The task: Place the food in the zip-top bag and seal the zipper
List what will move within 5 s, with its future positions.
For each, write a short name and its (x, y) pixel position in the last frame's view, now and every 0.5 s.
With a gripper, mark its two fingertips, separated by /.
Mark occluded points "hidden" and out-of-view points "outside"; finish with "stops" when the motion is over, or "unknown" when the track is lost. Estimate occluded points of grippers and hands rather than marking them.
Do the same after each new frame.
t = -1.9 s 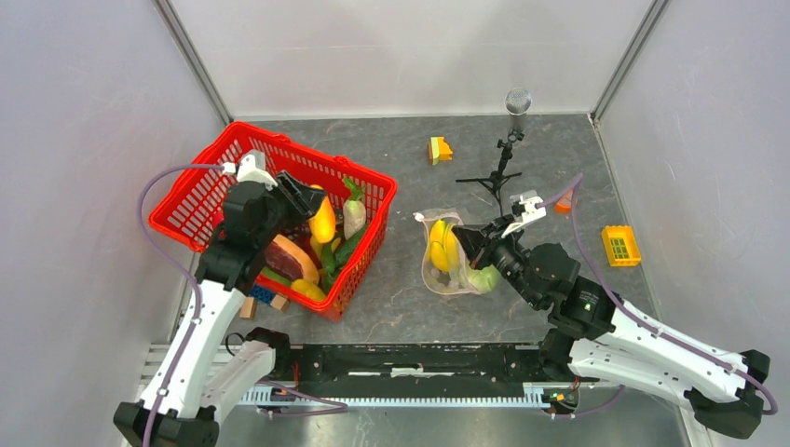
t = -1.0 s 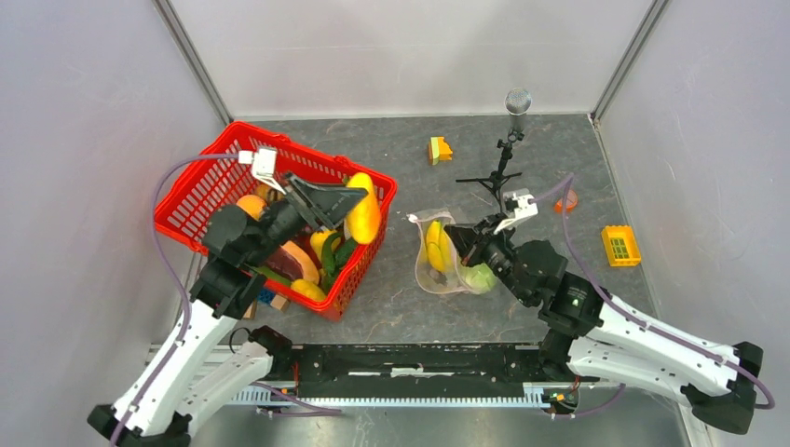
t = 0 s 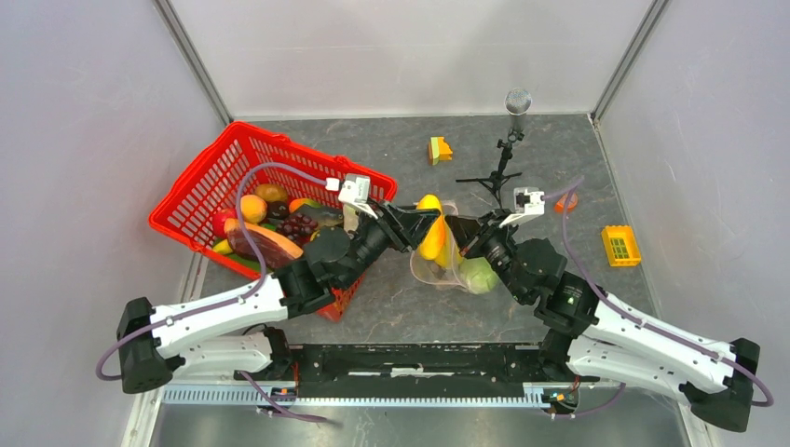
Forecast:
clear zip-top bag: (453, 251) (448, 253) (468, 247) (511, 237) (481, 261) (467, 257) (465, 258) (463, 259) (460, 258) stops
yellow-orange mango: (430, 227) (430, 244) (456, 245) (501, 240) (471, 276) (450, 274) (448, 275) (447, 275) (448, 275) (446, 282) (446, 283)
white radish with green leaves: (354, 212) (354, 212) (354, 212) (354, 212) (354, 212) (354, 212) (353, 213) (348, 214) (336, 212) (324, 209) (335, 212)
robot's left gripper: (424, 206)/(437, 209) (428, 208)/(444, 211) (427, 201)/(461, 215) (364, 186)/(402, 194) (319, 192)/(359, 189) (309, 205)/(344, 197) (331, 208)/(363, 204) (339, 210)/(357, 208) (325, 202)/(344, 199) (305, 201)/(324, 197) (330, 208)/(344, 207)
robot's right gripper: (450, 215)/(450, 215) (458, 211)/(458, 211) (480, 206)/(480, 206) (528, 196)/(528, 196) (467, 219)/(467, 219) (469, 222)/(469, 222) (467, 224)/(467, 224) (465, 224)/(465, 224) (459, 220)/(459, 220) (455, 234)/(455, 234) (449, 239)/(449, 239)

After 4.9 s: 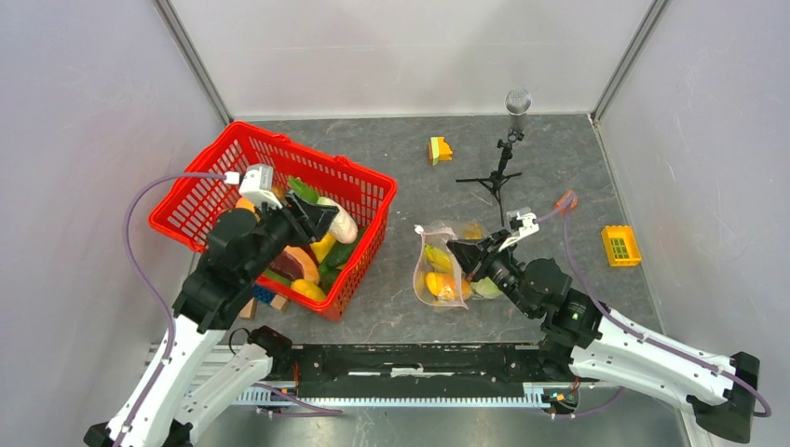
clear zip-top bag: (456, 265) (460, 252) (463, 245) (460, 244) (452, 243) (457, 239) (465, 235) (479, 231) (478, 236) (455, 226) (479, 234)
yellow-orange mango: (444, 286) (452, 272) (448, 266) (448, 263) (435, 259) (439, 254) (449, 252) (475, 257) (469, 257) (433, 250) (470, 258)
white radish with green leaves: (328, 214) (356, 206) (405, 193) (431, 197) (440, 204) (455, 225) (468, 238) (479, 237) (475, 241) (451, 237) (482, 241)
robot's left gripper: (320, 209)/(336, 207) (350, 200)/(360, 200) (398, 187)/(410, 190) (424, 189)/(436, 193) (430, 197)/(446, 202) (436, 194)/(454, 199) (433, 191)/(463, 199) (384, 173)/(418, 180) (374, 184)/(411, 190) (409, 198)/(434, 207) (419, 211)/(444, 223)
robot's right gripper: (450, 240)/(450, 240) (453, 212)/(453, 212) (471, 199)/(471, 199) (467, 196)/(467, 196) (462, 195)/(462, 195) (472, 188)/(472, 188) (486, 182)/(486, 182) (534, 175)/(534, 175) (455, 196)/(455, 196) (476, 182)/(476, 182) (481, 182)/(482, 182)

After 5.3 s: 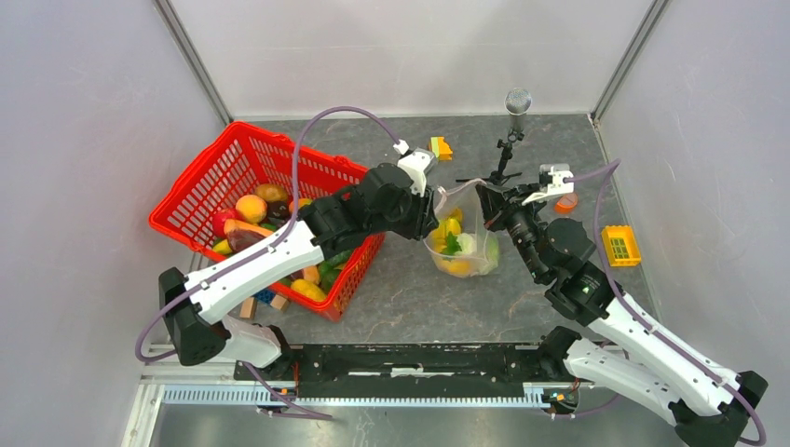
clear zip-top bag: (463, 232) (453, 222) (457, 237) (464, 244) (471, 250) (479, 255) (486, 248) stops
yellow-orange mango: (454, 263) (435, 240) (434, 244) (444, 254) (454, 263) (464, 270) (472, 268) stops
white radish with green leaves: (463, 245) (458, 247) (456, 247) (466, 253) (477, 259) (487, 263) (491, 254) stops
dark green cucumber: (344, 249) (344, 249) (344, 249) (344, 249) (344, 249) (344, 249) (344, 249) (344, 249) (344, 249) (340, 247) (335, 231)
robot's left gripper: (428, 219)/(437, 224) (436, 200)/(436, 200) (444, 185)/(444, 185) (440, 194)/(440, 194) (427, 199)/(429, 200) (386, 173)/(422, 190) (308, 189)/(344, 184) (322, 226)/(353, 218) (341, 228)/(371, 231) (349, 235)/(368, 241) (343, 219)/(358, 222)
robot's right gripper: (481, 182)/(482, 182) (471, 198)/(471, 198) (464, 209)/(464, 209) (468, 205)/(468, 205) (483, 203)/(483, 203) (499, 200)/(499, 200) stops

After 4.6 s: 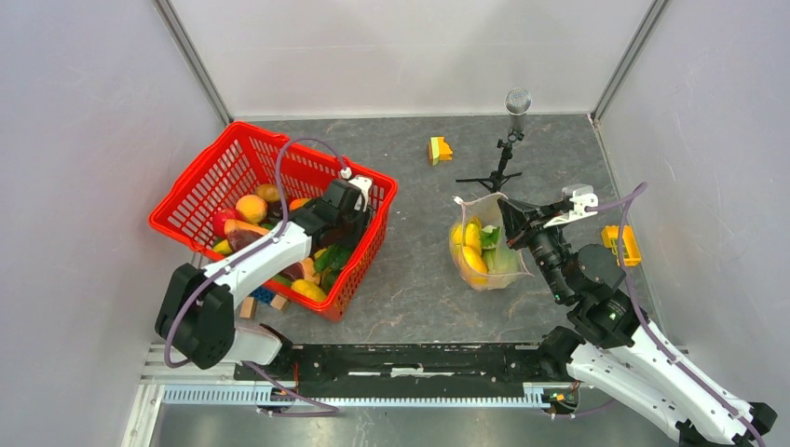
clear zip-top bag: (489, 245) (489, 245) (482, 245) (471, 247) stops
yellow-orange mango: (474, 265) (474, 265) (468, 265) (460, 269) stops
white radish with green leaves: (492, 249) (492, 249) (488, 251) (479, 254) stops
dark green cucumber: (338, 246) (333, 225) (347, 208) (390, 210) (414, 230) (427, 240) (439, 235) (449, 243) (455, 249) (456, 253) (457, 256)
robot's left gripper: (351, 235)/(364, 239) (335, 204)/(350, 207) (358, 186)/(370, 191) (417, 196)/(423, 206) (434, 231)/(443, 238) (439, 220)/(453, 224) (443, 218)/(458, 218) (438, 211)/(464, 208) (402, 193)/(433, 198) (316, 195)/(355, 189) (296, 223)/(328, 206)
robot's right gripper: (500, 197)/(501, 197) (500, 197)/(501, 197) (484, 196)/(485, 196) (460, 199)/(460, 199) (462, 198)/(462, 198) (458, 200)/(458, 200) (452, 206)/(452, 206) (461, 203)/(461, 203) (480, 203)/(480, 203) stops

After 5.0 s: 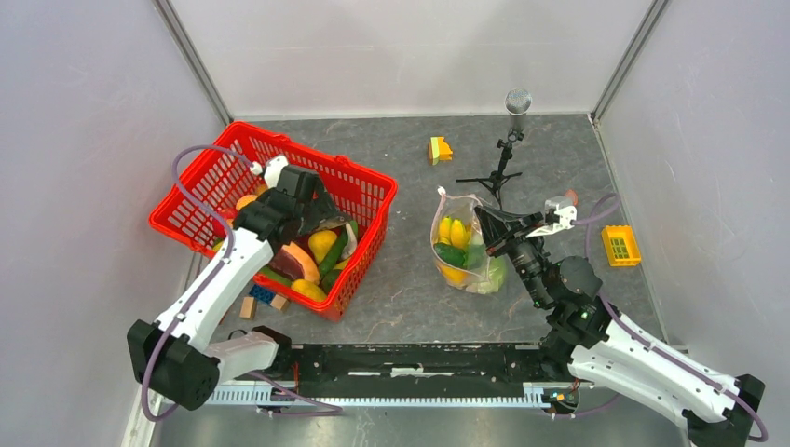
clear zip-top bag: (469, 246) (469, 246) (469, 246) (467, 246) (464, 247) (455, 251) (430, 278) (426, 286) stops
yellow-orange mango: (454, 269) (454, 269) (454, 269) (452, 270) (450, 271) (444, 273) (427, 282) (422, 289) stops
white radish with green leaves: (475, 252) (475, 252) (475, 252) (474, 251) (472, 249) (467, 250) (444, 265) (437, 273) stops
dark green cucumber: (457, 256) (457, 256) (457, 256) (454, 256) (451, 257) (442, 263) (416, 297) (411, 314) stops
robot's left gripper: (296, 225)/(328, 207) (304, 211)/(326, 191) (311, 214)/(330, 196) (308, 218)/(328, 194) (308, 224)/(328, 201) (313, 218)/(313, 218) (283, 218)/(305, 199) (277, 224)/(304, 205) (265, 220)/(295, 198) (251, 227)/(283, 204) (249, 229)/(281, 206)
robot's right gripper: (476, 206)/(477, 205) (481, 205)/(482, 205) (483, 204)/(484, 204) (480, 205)/(482, 204) (483, 205)/(484, 204) (489, 204)/(491, 203) (493, 207)/(496, 206) (444, 232)/(459, 222) (374, 340)/(389, 309) (350, 328)/(372, 303) (360, 311)/(373, 300)

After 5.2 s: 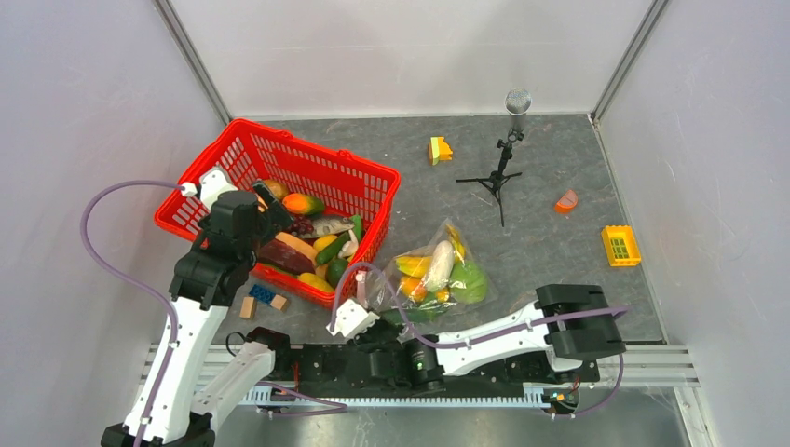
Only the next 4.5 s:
red plastic basket: (281, 212) (281, 212) (281, 212) (328, 209) (359, 206) (358, 205) (350, 201) (334, 194) stops
clear zip-top bag: (426, 284) (437, 272) (448, 263) (465, 260) (477, 258) (473, 258) (460, 261) stops
yellow-orange mango: (422, 289) (435, 277) (447, 269) (455, 268) (461, 266) (459, 264) (451, 264) (448, 273) stops
white radish with green leaves: (437, 272) (454, 262) (468, 256) (478, 253) (485, 252) (483, 253) (475, 256) stops
dark green cucumber: (411, 314) (426, 298) (439, 288) (454, 283) (464, 279) (460, 279) (450, 283) (448, 292) stops
robot's left gripper: (249, 229)/(282, 207) (262, 225)/(297, 209) (318, 175)/(350, 168) (392, 190)/(423, 203) (417, 170)/(448, 188) (286, 196)/(324, 190) (285, 155)/(318, 147) (291, 154)/(322, 147) (307, 198)/(337, 187) (297, 219)/(325, 201)
robot's right gripper: (369, 305)/(370, 305) (418, 258)/(418, 258) (460, 236)/(460, 236) (482, 235)/(482, 235) (501, 238)/(501, 238) (496, 241)/(496, 241) (477, 244)/(477, 244) stops

